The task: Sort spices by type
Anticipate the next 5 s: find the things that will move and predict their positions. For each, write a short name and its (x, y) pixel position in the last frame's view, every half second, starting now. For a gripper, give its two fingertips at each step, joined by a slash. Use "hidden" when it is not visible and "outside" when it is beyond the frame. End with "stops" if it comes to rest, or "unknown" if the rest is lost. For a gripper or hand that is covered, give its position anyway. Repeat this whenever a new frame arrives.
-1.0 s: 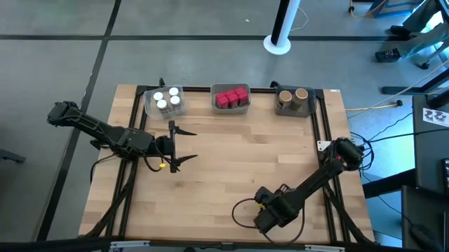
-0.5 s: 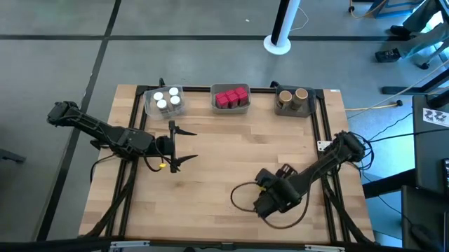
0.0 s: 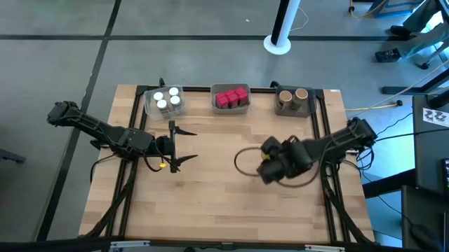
spice jar with tan lid: hidden (298, 131) hidden hidden hidden hidden hidden hidden hidden (294, 109) (294, 109)
robot's right gripper: (267, 161)/(278, 152) (268, 128)/(279, 119) (280, 108)/(292, 100) (296, 110)/(308, 104) (292, 107)/(304, 103) (289, 110)/(301, 106) (288, 113)/(300, 110) (286, 114)/(299, 110) (287, 111)/(302, 105) (284, 106)/(298, 101) (264, 125)/(274, 113)

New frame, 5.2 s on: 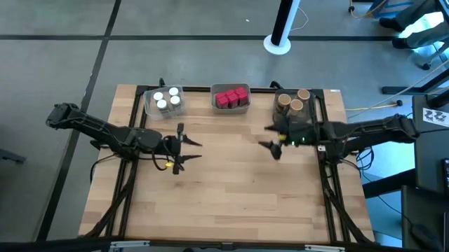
robot's left gripper: (203, 146)/(202, 155) (200, 161)/(200, 162) (193, 151)/(193, 151) (184, 146)/(184, 146) (178, 143)/(178, 143) (177, 147)/(177, 147) (177, 140)/(177, 140) stops
robot's right gripper: (259, 141)/(265, 128) (261, 158)/(261, 158) (271, 155)/(271, 155) (278, 153)/(278, 152) (281, 152)/(280, 152) (283, 161)/(282, 160) stops

